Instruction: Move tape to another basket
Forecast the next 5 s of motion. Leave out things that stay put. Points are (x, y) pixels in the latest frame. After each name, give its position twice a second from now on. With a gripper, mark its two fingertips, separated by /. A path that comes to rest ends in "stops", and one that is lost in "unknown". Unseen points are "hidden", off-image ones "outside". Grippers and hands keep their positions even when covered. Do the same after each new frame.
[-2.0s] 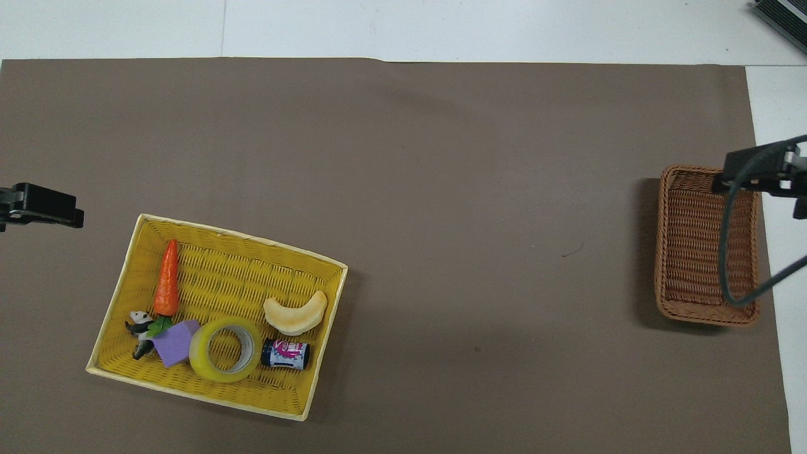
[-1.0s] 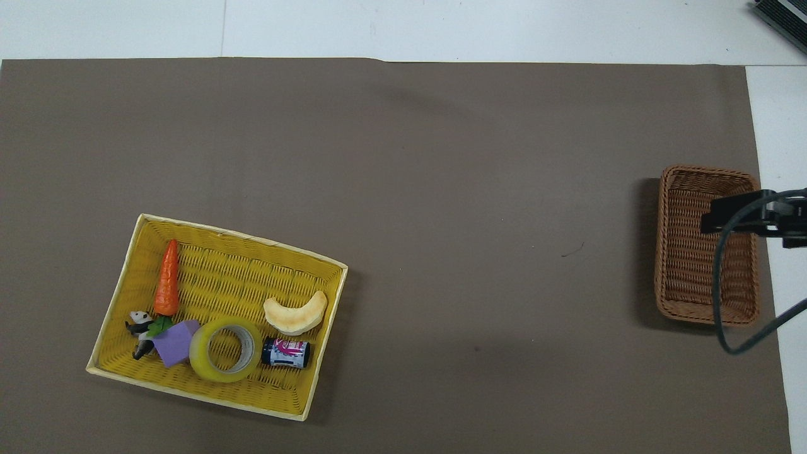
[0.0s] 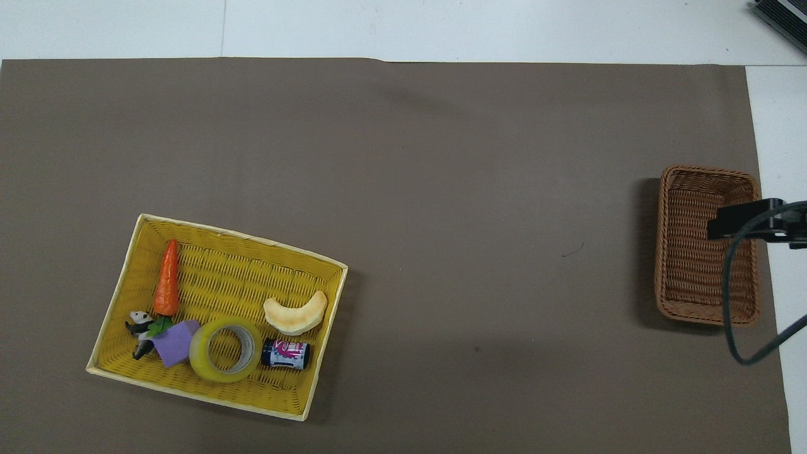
robot's left gripper: outside outside outside outside outside outside (128, 300)/(53, 306) (166, 339)/(95, 344) (195, 331)/(134, 340) (224, 344)/(174, 351) (225, 352)/(188, 357)

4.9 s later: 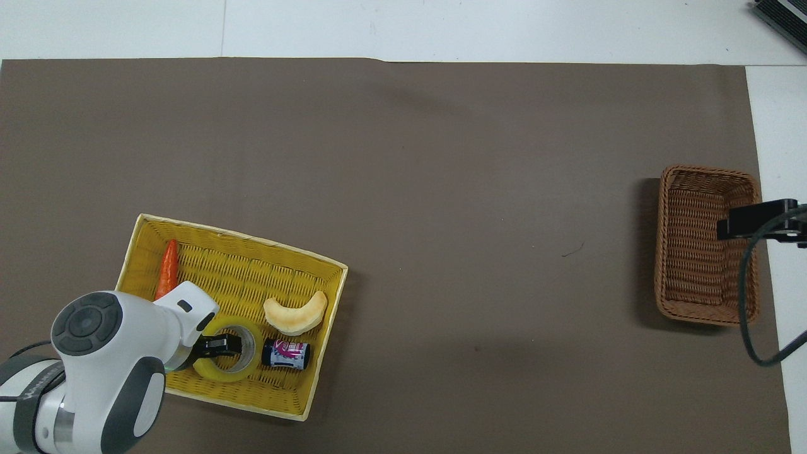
yellow tape roll: (226, 349) (227, 348) (228, 331) (268, 273) (342, 267) (410, 278) (448, 274) (461, 268) (463, 268) (502, 255) (567, 244)
robot's left gripper: (228, 349)/(183, 355) (210, 353)/(195, 355) (194, 325)/(179, 328) (255, 281)/(244, 286) (332, 276)/(321, 282) (404, 290)/(392, 296) (440, 281)/(427, 289) (448, 282)/(435, 289) (454, 272)/(433, 284) (469, 233)/(426, 273) (420, 232)/(376, 270)
robot's right gripper: (799, 238)/(723, 230) (799, 238)/(723, 230) (799, 238)/(723, 230) (742, 238)/(674, 243) (584, 240)/(532, 245) (503, 254)/(469, 240) (491, 271)/(465, 256) (498, 273)/(485, 264) (501, 270)/(488, 261) (551, 249)/(538, 238) (647, 243)/(627, 243)

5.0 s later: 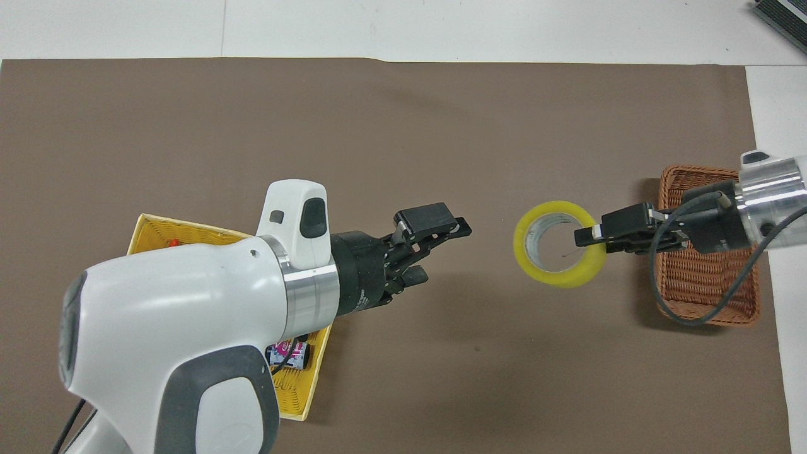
yellow tape roll: (560, 243) (665, 250) (696, 255) (711, 259) (709, 259) (716, 247) stops
robot's left gripper: (429, 233)/(384, 272) (286, 203)/(238, 228) (183, 220)/(120, 225) (108, 216)/(35, 218) (64, 213)/outside (50, 214)/outside (51, 214)/outside (43, 213)/outside stops
robot's right gripper: (643, 243)/(623, 243) (707, 247)/(691, 247) (740, 253)/(727, 254) (737, 252)/(727, 255) (738, 245)/(723, 250) (756, 191)/(728, 195) (774, 159)/(721, 161) (765, 182)/(700, 174) (777, 208)/(701, 196) outside/(754, 225) outside/(751, 231)

